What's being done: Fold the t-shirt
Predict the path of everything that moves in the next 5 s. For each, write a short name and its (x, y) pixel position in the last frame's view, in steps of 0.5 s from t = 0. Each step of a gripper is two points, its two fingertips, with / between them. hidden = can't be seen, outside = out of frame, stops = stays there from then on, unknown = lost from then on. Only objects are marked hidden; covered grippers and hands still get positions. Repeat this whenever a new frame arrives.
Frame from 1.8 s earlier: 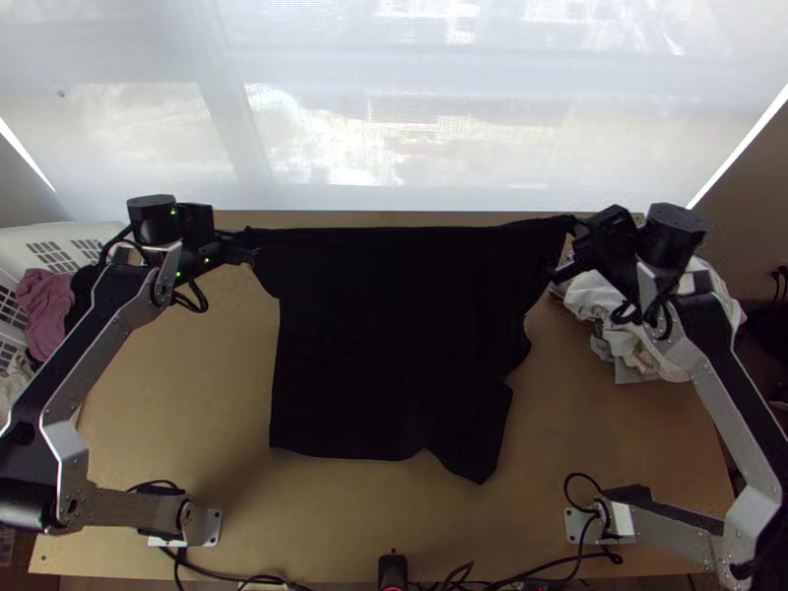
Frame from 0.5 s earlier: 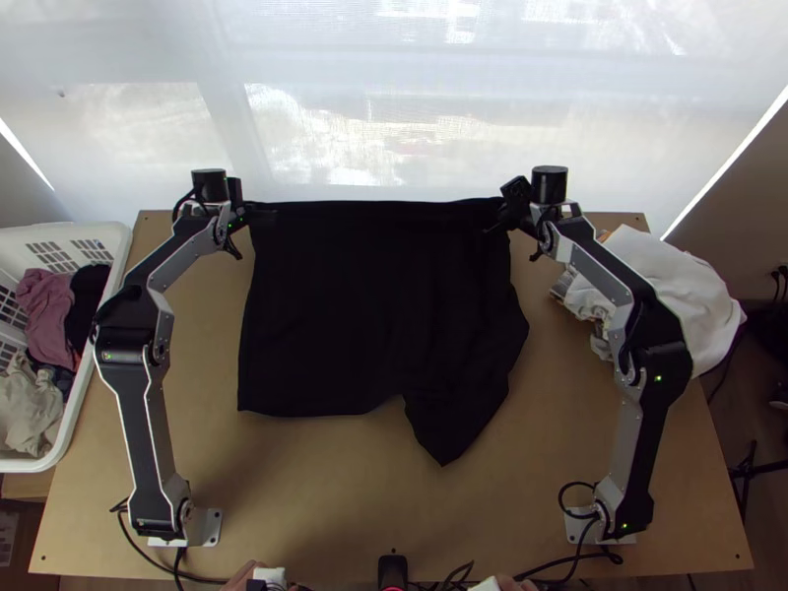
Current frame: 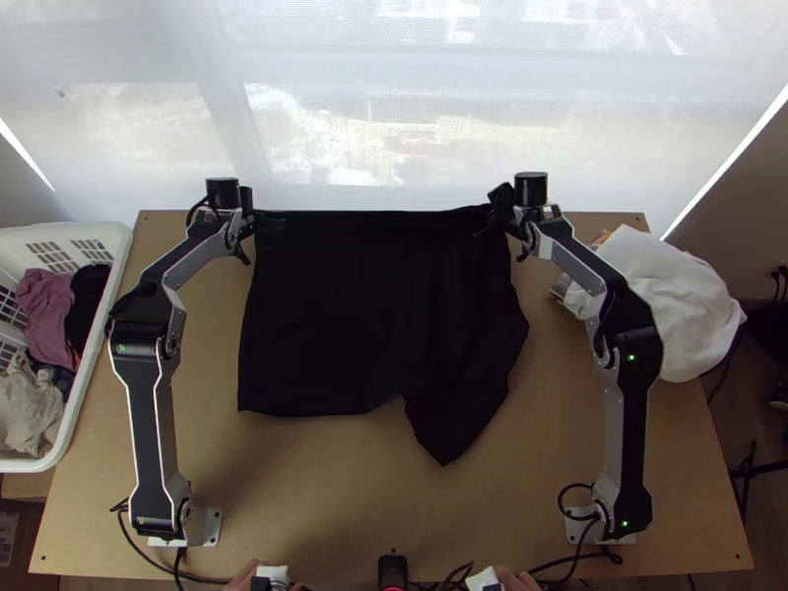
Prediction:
black t-shirt: (385, 316) (385, 314) (385, 315) (386, 319) (386, 326) (387, 332) (387, 333) stops
robot's left gripper: (262, 213)/(262, 213) (264, 198)/(264, 198) (256, 209)/(256, 209) (241, 218)/(241, 218) (243, 232)/(243, 232) (257, 248)/(257, 248) (260, 258)/(260, 258) (265, 275)/(265, 275) (266, 288)/(266, 288) (262, 294)/(262, 294) (256, 298)/(256, 298)
robot's right gripper: (492, 204)/(493, 204) (494, 195)/(495, 195) (496, 194)/(496, 193) (510, 214)/(511, 213) (510, 227)/(511, 226) (502, 242)/(503, 242) (502, 259)/(502, 258) (502, 279)/(502, 279) (503, 290)/(503, 290) (503, 292)/(504, 292) (510, 294)/(510, 293)

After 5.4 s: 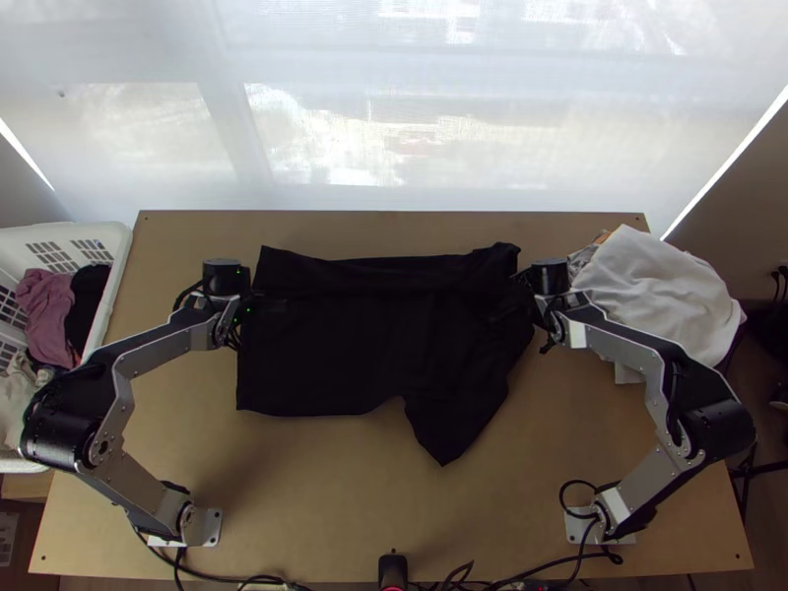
black t-shirt: (388, 339) (388, 339) (388, 339) (388, 339) (388, 339) (388, 339) (388, 338) (388, 338) (388, 337) (387, 331) (387, 320)
robot's left gripper: (260, 293)/(265, 294) (248, 302)/(274, 305) (225, 378)/(252, 383) (227, 398)/(251, 403) (250, 407)/(251, 407) (252, 408)/(252, 408) (249, 407)/(249, 407) (248, 407)/(248, 407) (248, 406)/(248, 406) (241, 395)/(241, 395) (235, 367)/(235, 367)
robot's right gripper: (503, 296)/(520, 287) (489, 272)/(528, 250) (500, 283)/(541, 258) (510, 312)/(552, 285) (500, 344)/(538, 311) (462, 431)/(479, 382) (448, 474)/(453, 424) (439, 475)/(441, 436) (442, 446)/(443, 445) (466, 400)/(466, 400) (480, 360)/(480, 360)

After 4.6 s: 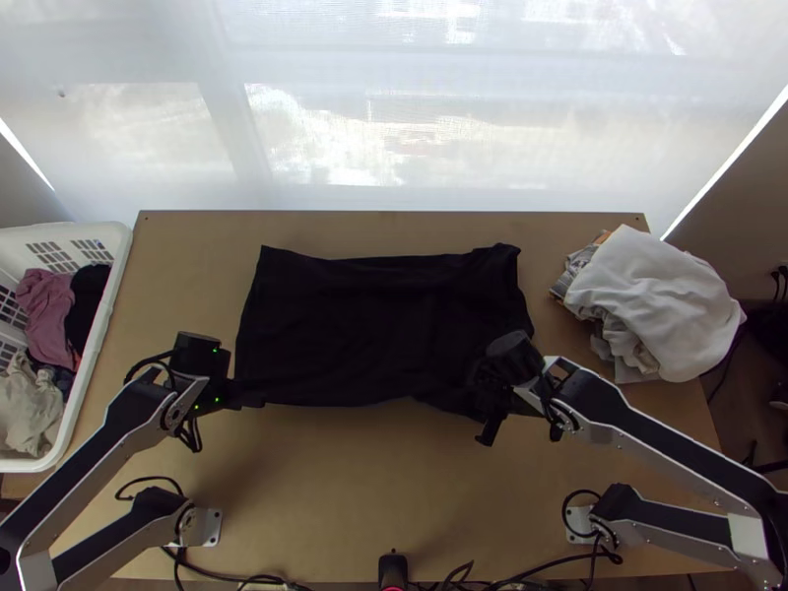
black t-shirt: (387, 330) (387, 318) (387, 309) (388, 303) (389, 298) stops
robot's left gripper: (239, 391)/(239, 391) (234, 360)/(234, 360) (236, 326)/(236, 326) (240, 287)/(240, 287) (244, 258)/(244, 258) (251, 245)/(251, 245) (255, 248)/(255, 248) (258, 251)/(258, 251) (249, 256)/(268, 258) (231, 261)/(268, 265) (237, 281)/(273, 286)
robot's right gripper: (470, 392)/(470, 391) (482, 350)/(482, 350) (489, 308)/(489, 308) (487, 278)/(487, 278) (487, 253)/(488, 253) (483, 235)/(483, 235) (483, 238)/(484, 238) (480, 241)/(480, 241) (469, 250)/(491, 231) (447, 234)/(478, 206) (418, 288)/(443, 255)

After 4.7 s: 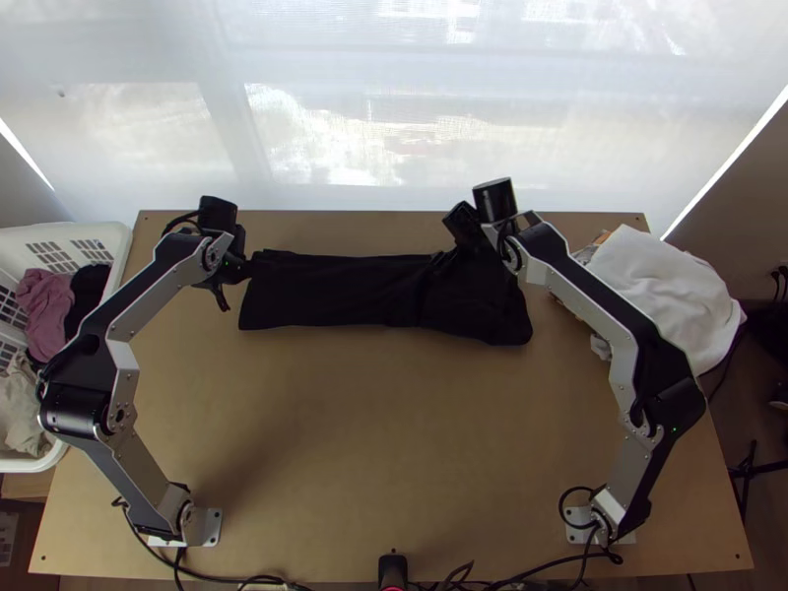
black t-shirt: (390, 293) (390, 293) (390, 293) (390, 293) (388, 286) (401, 274) (420, 270) (437, 271) (459, 275) (466, 281) (467, 285)
robot's left gripper: (230, 273)/(267, 277) (240, 281)/(275, 285) (248, 285)/(283, 289) (275, 291)/(276, 291) (279, 258)/(279, 258) (317, 223)/(317, 223) (351, 218)/(351, 218) (388, 213)/(389, 214) (447, 225)/(448, 225) (485, 244)/(486, 244) (490, 250)/(523, 260)
robot's right gripper: (431, 251)/(461, 221) (417, 300)/(441, 268) (418, 312)/(441, 281) (422, 314)/(444, 284) (425, 323)/(448, 294) (426, 315)/(450, 286) (444, 268)/(475, 237) (507, 243)/(549, 212) (543, 254)/(590, 223) (553, 275)/(600, 244) (562, 292)/(610, 260)

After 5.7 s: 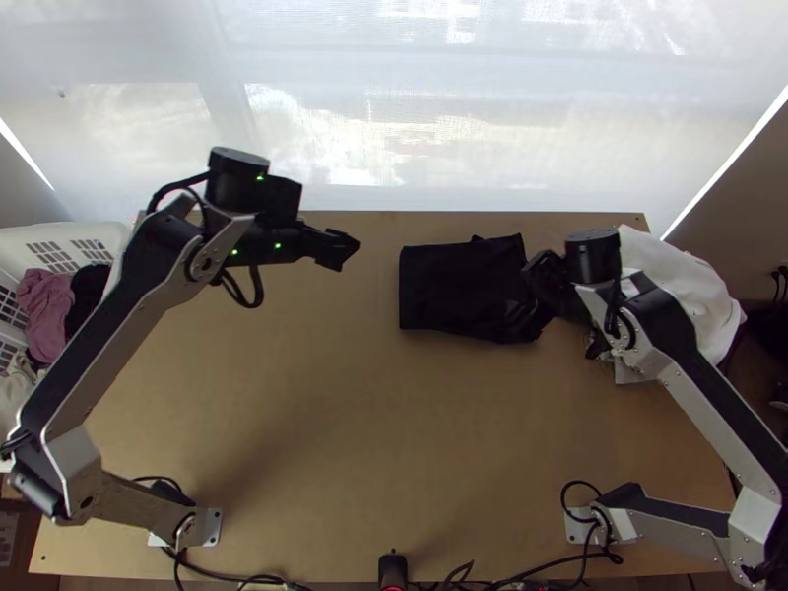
black t-shirt: (468, 289) (468, 289) (468, 289) (468, 289) (469, 288) (484, 273) (529, 231) (617, 198) (738, 220) (761, 267) (714, 262)
robot's left gripper: (323, 236)/(363, 248) (230, 268)/(272, 274) (209, 275)/(252, 279) (208, 279)/(250, 283) (207, 279)/(250, 282) (206, 278)/(248, 282) (199, 283)/(242, 287) (192, 300)/(236, 303) (191, 312)/(234, 315) (192, 315)/(235, 320) (167, 325)/(213, 331)
robot's right gripper: (504, 302)/(540, 265) (461, 336)/(482, 294) (450, 348)/(463, 307) (444, 338)/(457, 298) (445, 315)/(456, 286) (461, 275)/(463, 272) (491, 212)/(494, 209) (630, 147)/(635, 145) outside outside (703, 237)/(707, 236)

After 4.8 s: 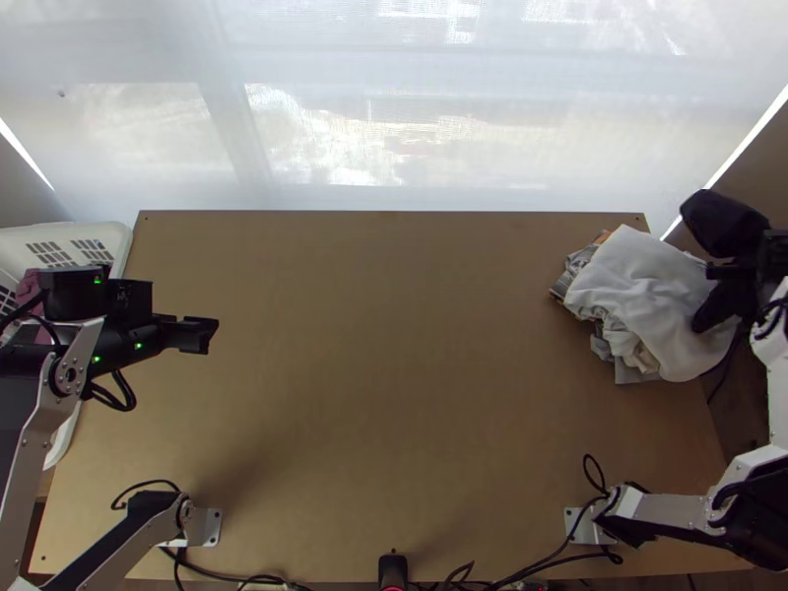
black t-shirt: (736, 261) (681, 263) (671, 271) (670, 273) (668, 276) (665, 280) stops
robot's left gripper: (178, 320)/(223, 325) (162, 329)/(207, 335) (161, 332)/(206, 337) (161, 336)/(207, 339) (158, 339)/(204, 341) (153, 341)/(200, 343) (153, 345)/(199, 347) (144, 334)/(193, 339) (103, 339)/(162, 344) (126, 359)/(179, 360) (144, 381)/(192, 378)
robot's right gripper: (759, 232)/(764, 231) (648, 257)/(651, 256) (618, 286)/(655, 277) (655, 239)/(713, 231) (652, 213)/(708, 207) (618, 272)/(663, 266) (623, 291)/(668, 287) (664, 222)/(721, 216) (621, 251)/(683, 243) (598, 348)/(658, 340) (581, 357)/(635, 354)

